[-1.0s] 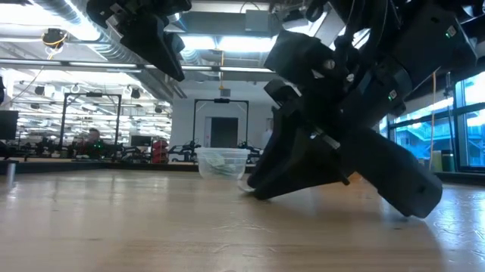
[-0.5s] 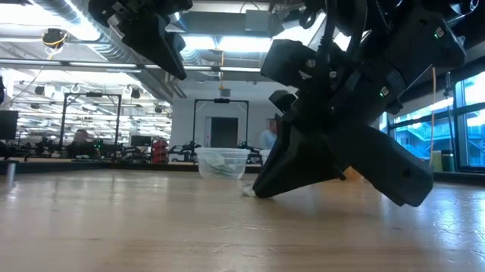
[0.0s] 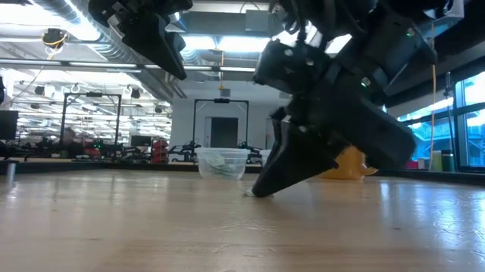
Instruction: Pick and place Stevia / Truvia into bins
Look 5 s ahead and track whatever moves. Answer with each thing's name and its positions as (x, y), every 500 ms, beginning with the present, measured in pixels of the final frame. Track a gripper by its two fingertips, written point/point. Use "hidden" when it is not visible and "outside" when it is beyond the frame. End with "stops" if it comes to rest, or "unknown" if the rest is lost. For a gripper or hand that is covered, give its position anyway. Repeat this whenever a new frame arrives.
small white sweetener packet: (258, 193) (254, 193) (251, 193) (250, 193) (247, 193) (246, 192) (248, 186) (269, 166) (278, 160) (284, 158) (289, 159)
robot's left gripper: (183, 79)/(178, 76) (183, 79)/(178, 76) (183, 79)/(178, 76) (183, 78)/(178, 75) (179, 79)/(174, 76) (178, 81)/(171, 77) (172, 95)/(165, 93) (170, 95)/(162, 92) (170, 96)/(162, 92) (170, 94)/(162, 90) (179, 63)/(175, 59)
robot's right gripper: (270, 226)/(269, 225) (264, 228)/(264, 228) (261, 225)/(260, 224) (260, 225)/(258, 222) (257, 223)/(255, 219) (256, 223)/(253, 216) (252, 220)/(251, 219) (265, 179)/(265, 179) (276, 95)/(276, 95) (282, 143)/(282, 143) (283, 144)/(283, 143)

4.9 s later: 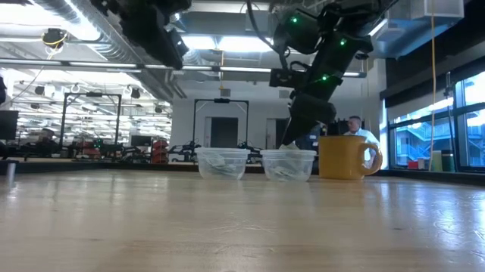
small white sweetener packet: (289, 156) (286, 170) stops
robot's left gripper: (179, 69)/(174, 65) (164, 55)/(161, 52) (156, 59)/(154, 56) (150, 52)/(150, 50) (148, 52)/(147, 50) (142, 73)/(142, 71) (136, 75)/(137, 74) stops
robot's right gripper: (283, 144)/(283, 144) (285, 128)/(286, 125) (314, 58)/(314, 63) (359, 64)/(359, 71) (379, 66)/(378, 75) (379, 75)/(379, 84) (380, 89)/(380, 95) stops

